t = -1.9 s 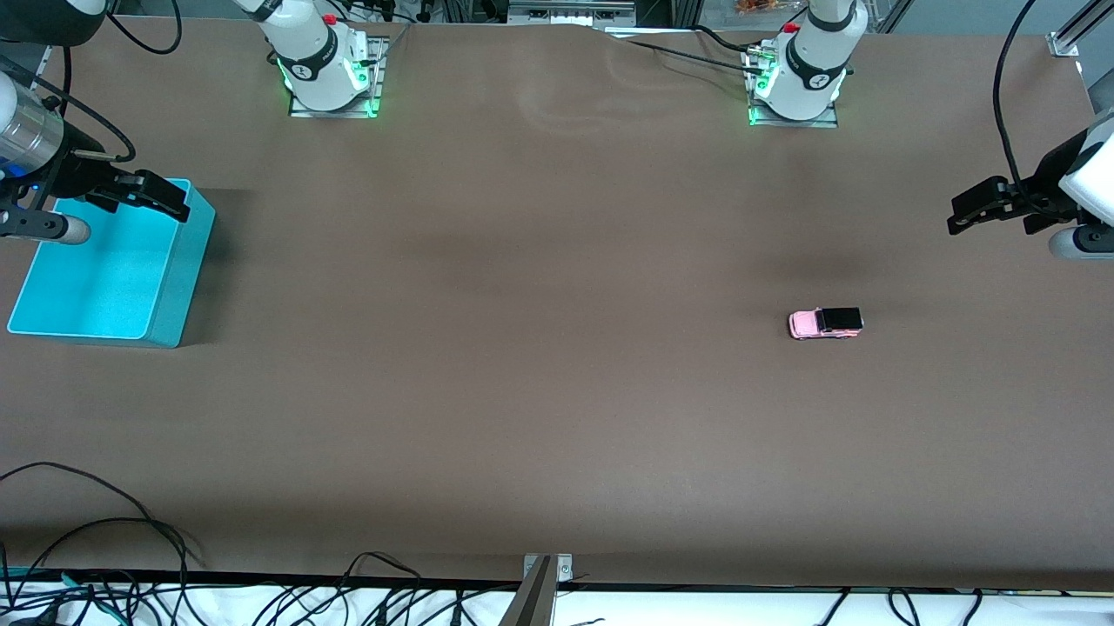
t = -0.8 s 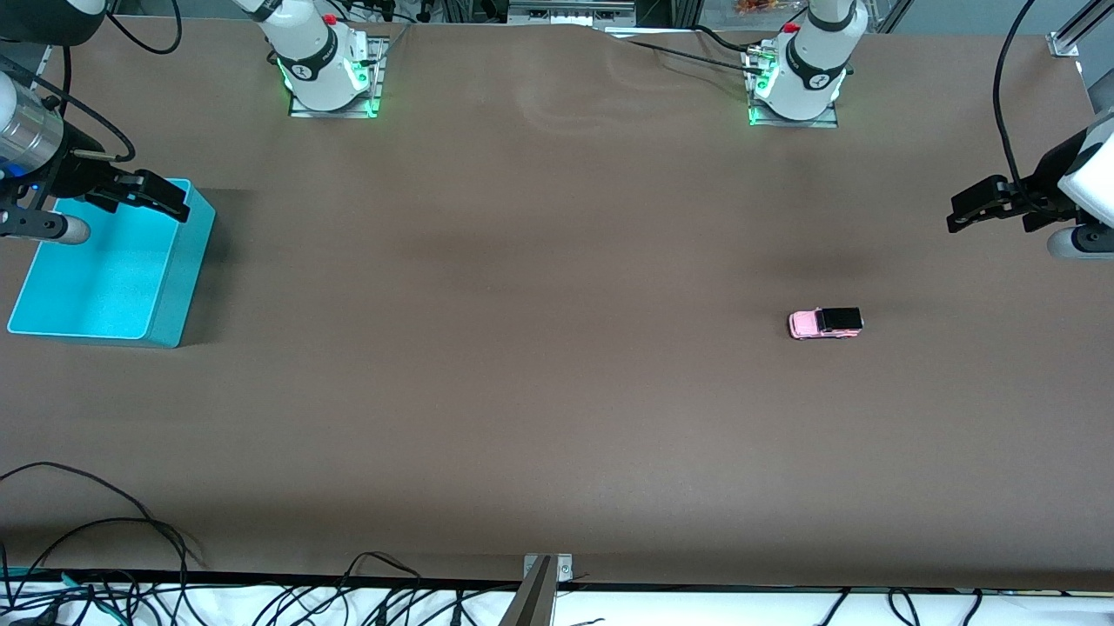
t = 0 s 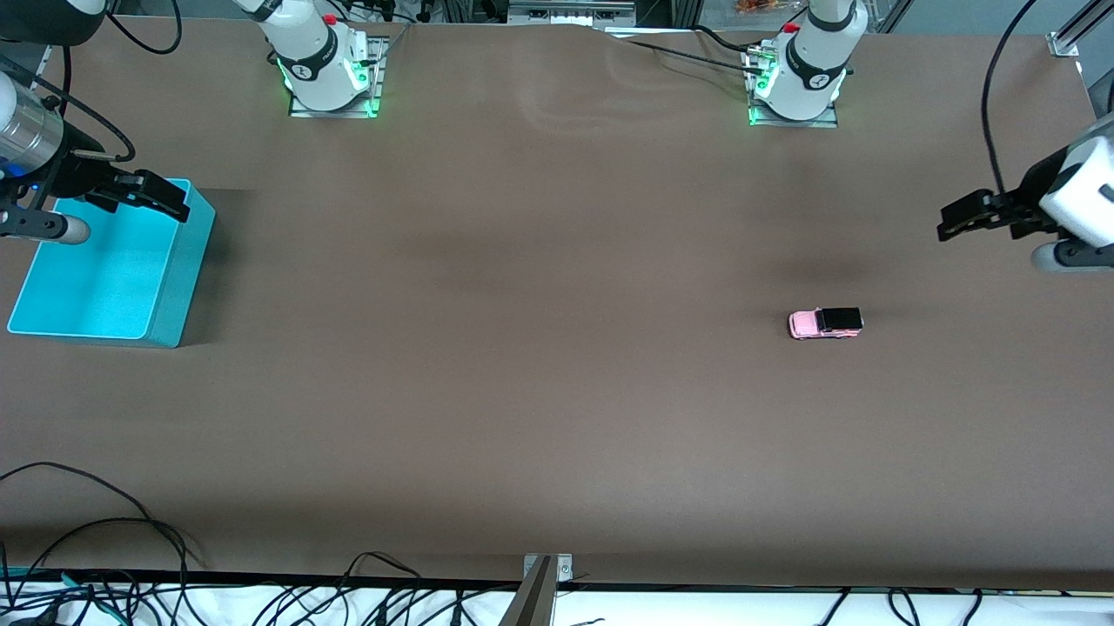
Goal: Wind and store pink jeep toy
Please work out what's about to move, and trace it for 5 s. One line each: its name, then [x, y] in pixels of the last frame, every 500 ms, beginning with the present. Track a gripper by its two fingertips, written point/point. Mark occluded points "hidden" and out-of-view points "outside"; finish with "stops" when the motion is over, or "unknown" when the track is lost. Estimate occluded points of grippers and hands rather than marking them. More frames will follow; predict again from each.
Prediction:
robot's left gripper: [942, 233]/[1009, 231] [907, 267]/[966, 256] [893, 287]/[942, 262] [874, 313]/[910, 279] [863, 332]/[880, 289] [853, 337]/[854, 293] [839, 334]/[836, 291] [838, 339]/[833, 297] [833, 338]/[829, 305] [830, 334]/[828, 311] [840, 335]/[838, 312]

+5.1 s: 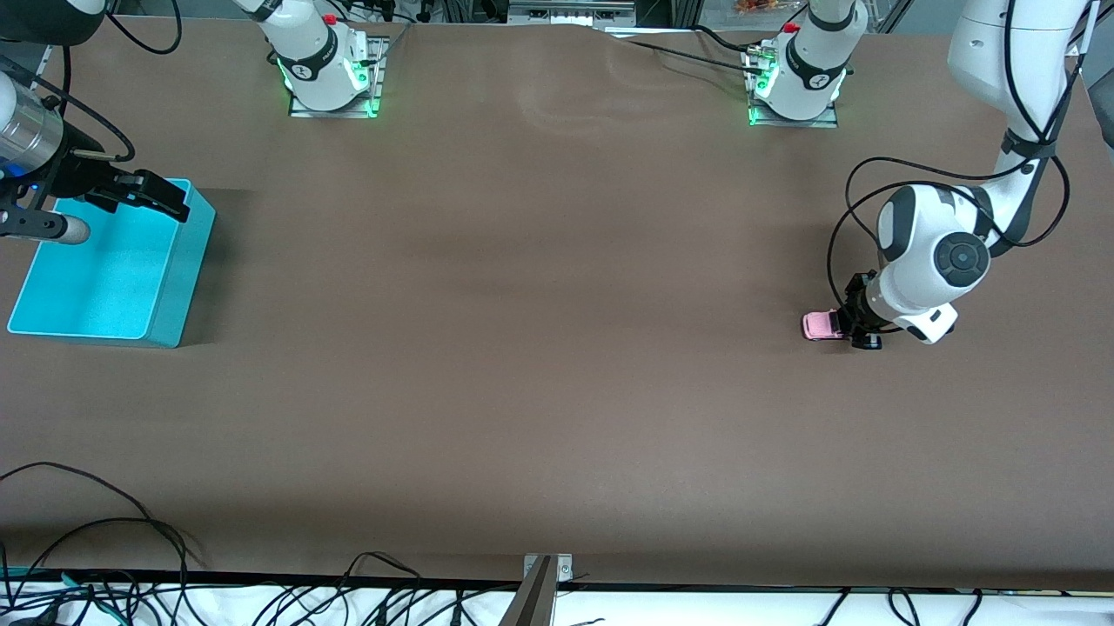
pink toy jeep: [839, 323] [875, 325] [908, 325] [933, 325] [946, 327] [956, 327] [933, 326] [866, 324] [752, 320] [590, 311] [402, 297]
robot's left gripper: [845, 336]/[842, 312] [884, 336]/[880, 313] [923, 336]/[918, 313] [939, 336]/[937, 313] [956, 338]/[952, 315] [966, 338]/[962, 315] [983, 342]/[977, 298] [999, 314]/[1019, 268] [989, 280]/[1042, 244] [967, 248]/[1035, 239] [961, 242]/[1030, 239]

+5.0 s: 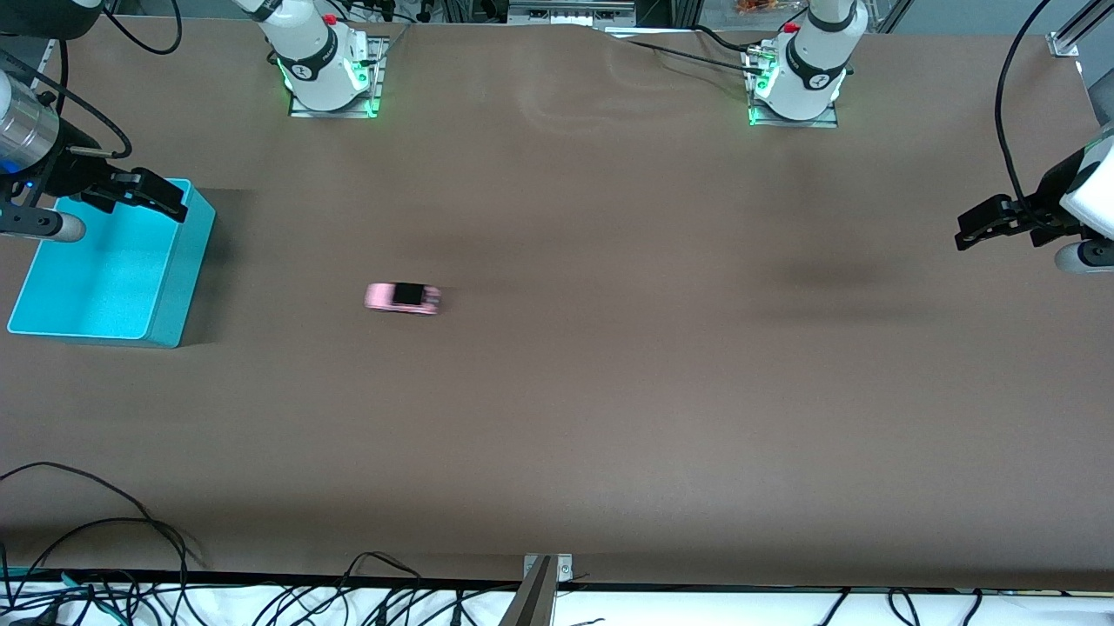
pink toy jeep: [402, 297] [226, 280] stops
robot's left gripper: [961, 242]/[1030, 239] [959, 240]/[1029, 241] [956, 238]/[1026, 241] [957, 237]/[1030, 242] [961, 238]/[1036, 243] [941, 239]/[1017, 248] [937, 239]/[1012, 249] [927, 238]/[1003, 248] [915, 235]/[991, 248] stops
robot's right gripper: [115, 207]/[180, 215] [115, 207]/[180, 215] [117, 208]/[181, 216] [114, 208]/[177, 217] [95, 208]/[157, 223] [137, 243]/[176, 281] [184, 253]/[191, 302] [209, 245]/[206, 290] [218, 249]/[212, 293] [224, 253]/[217, 295] [225, 267]/[221, 289]

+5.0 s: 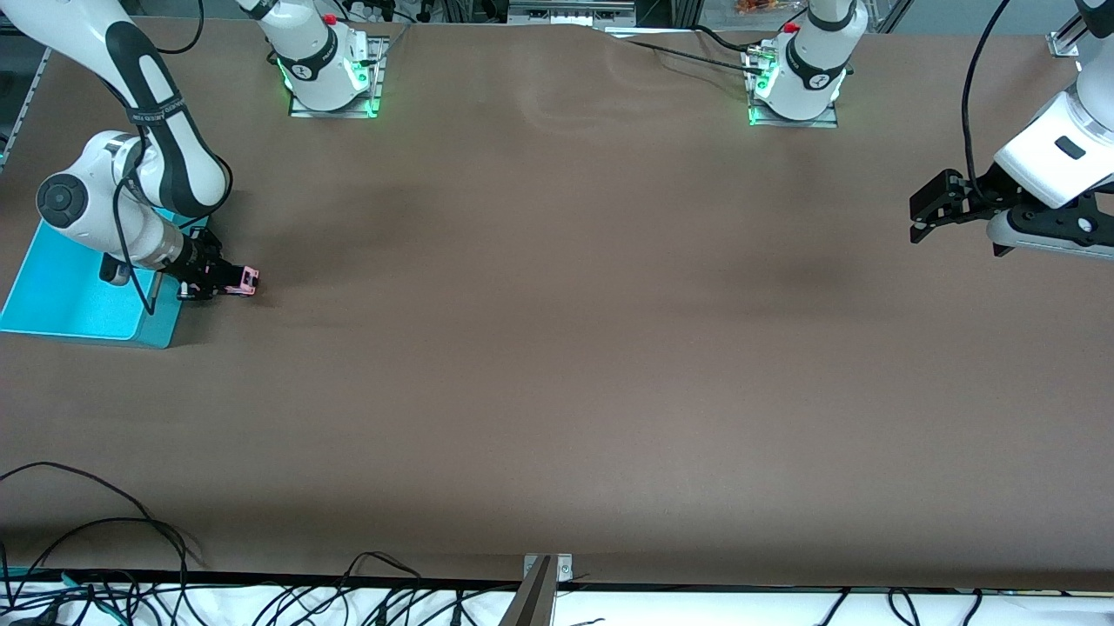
pink toy jeep: [226, 280] [216, 285] [174, 266] [131, 247] [100, 232] [113, 237] [119, 247] stops
robot's right gripper: [225, 267]/[221, 289] [218, 271]/[211, 293] [205, 263]/[197, 286] [160, 246]/[153, 271] [93, 214]/[88, 238] [112, 224]/[109, 247] [120, 234]/[116, 257] [126, 236]/[121, 259] [113, 227]/[103, 269] [76, 207]/[83, 251] [35, 210]/[71, 244]

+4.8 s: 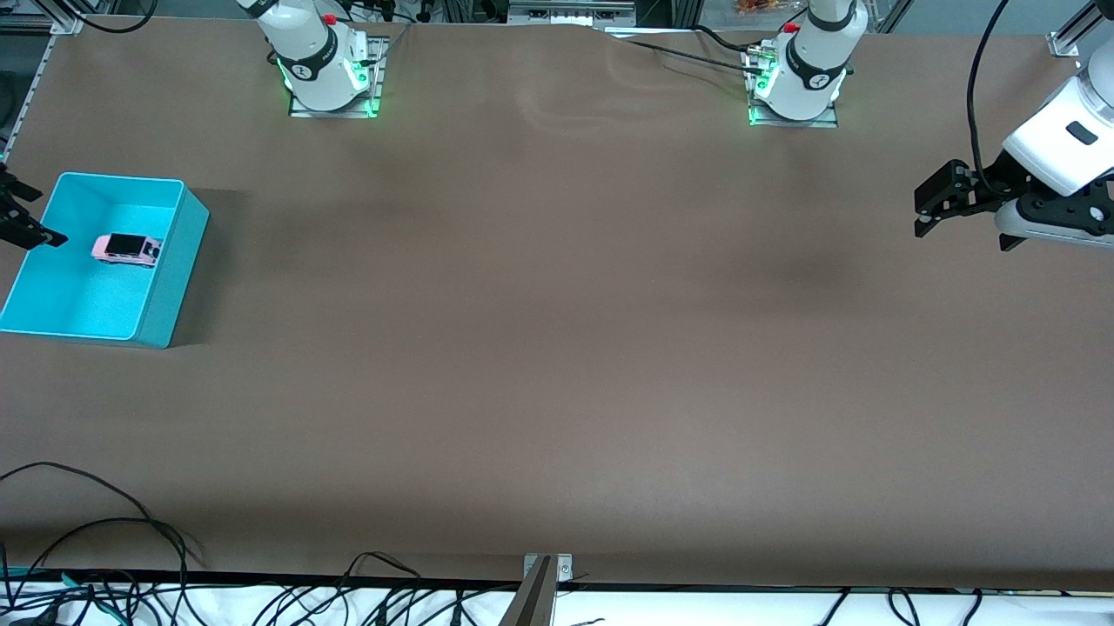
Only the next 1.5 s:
robot's right gripper: [39, 199]/[63, 240] [59, 230]/[108, 254] [82, 215]/[146, 226] [74, 199]/[142, 207]

